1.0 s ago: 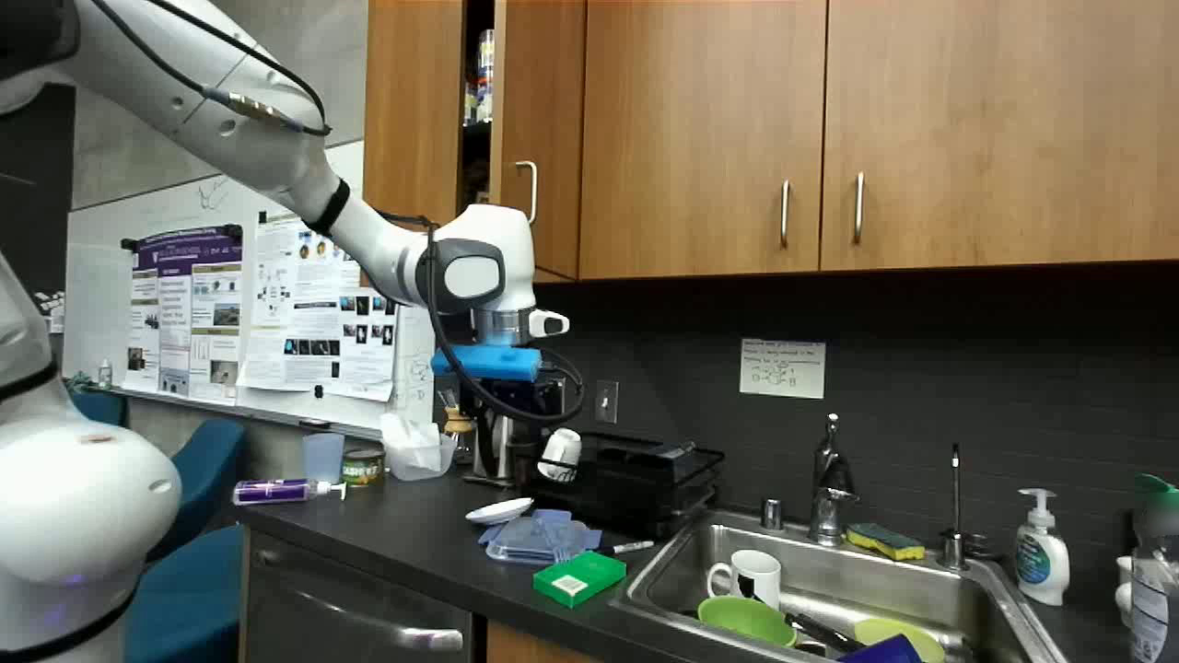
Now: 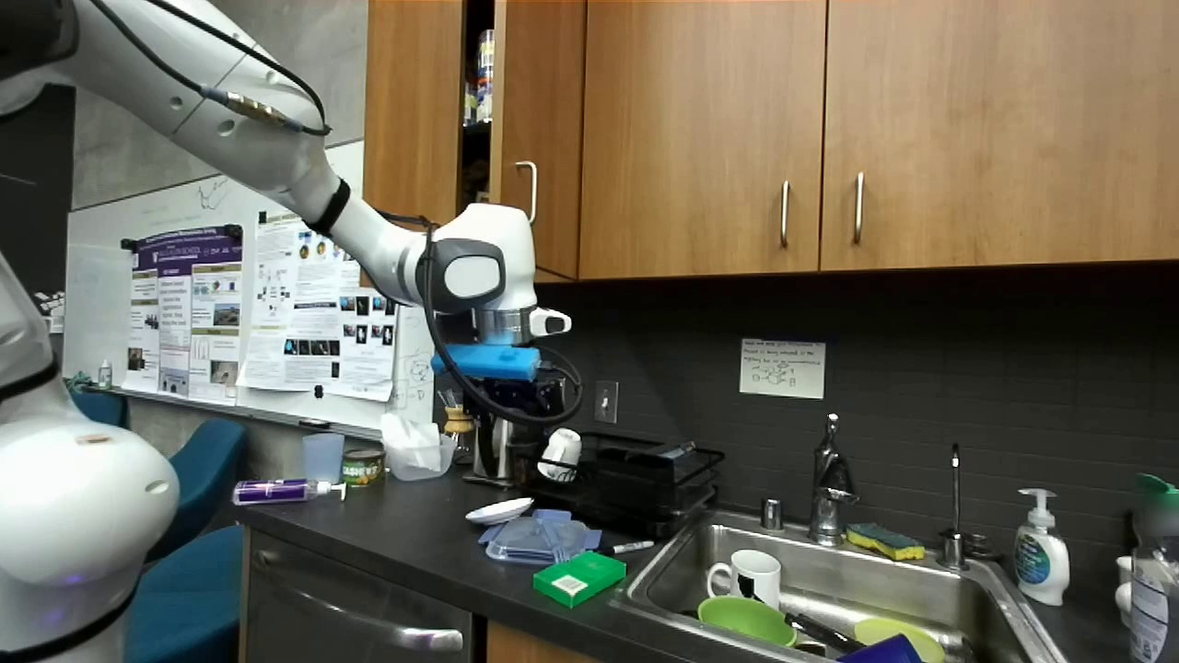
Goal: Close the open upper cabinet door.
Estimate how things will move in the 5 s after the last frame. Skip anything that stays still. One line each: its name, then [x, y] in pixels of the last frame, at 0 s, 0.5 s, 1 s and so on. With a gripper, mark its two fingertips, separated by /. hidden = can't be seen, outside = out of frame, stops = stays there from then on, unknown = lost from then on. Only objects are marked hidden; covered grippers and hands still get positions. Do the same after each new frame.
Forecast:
wooden cabinet door with metal handle: [540, 131] [540, 131] [540, 131] [540, 131] [540, 131] [540, 131] [540, 131] [533, 131] [512, 133] [499, 135] [497, 136]
gripper: [543, 449]/[490, 443] [570, 443]/[527, 431] [608, 410]/[574, 393] [621, 353]/[585, 341] [612, 301]/[594, 296] [596, 275]/[596, 275] [569, 252]/[568, 252] [505, 240]/[505, 241] [438, 257]/[437, 257] [343, 293]/[343, 294] [311, 308]/[311, 308]

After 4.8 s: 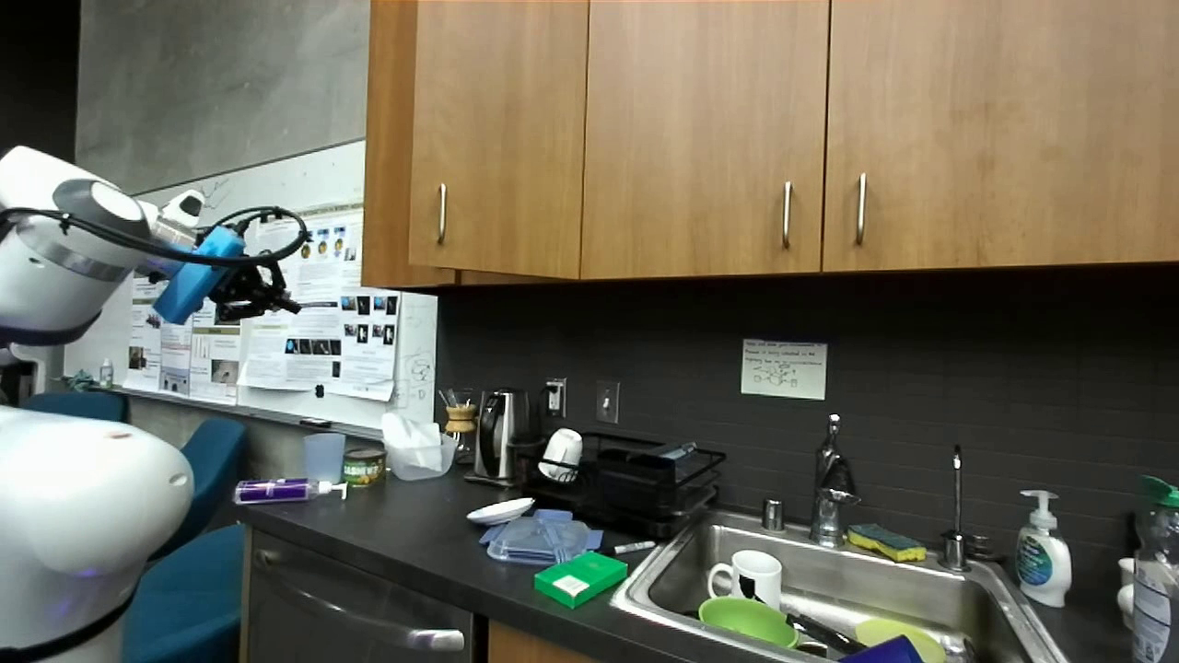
wooden cabinet door with metal handle: [497, 136] [497, 136] [497, 136] [497, 136] [497, 136] [497, 136] [497, 136] [499, 137] [509, 139] [521, 140] [521, 140]
gripper: [300, 310]/[299, 310] [375, 289]/[375, 290] [434, 243]/[434, 243] [403, 246]/[403, 247] [341, 292]/[340, 292] [401, 285]/[401, 285] [487, 270]/[487, 270] [460, 263]/[460, 263] [377, 301]/[376, 301] [421, 315]/[421, 316] [501, 371]/[501, 372]

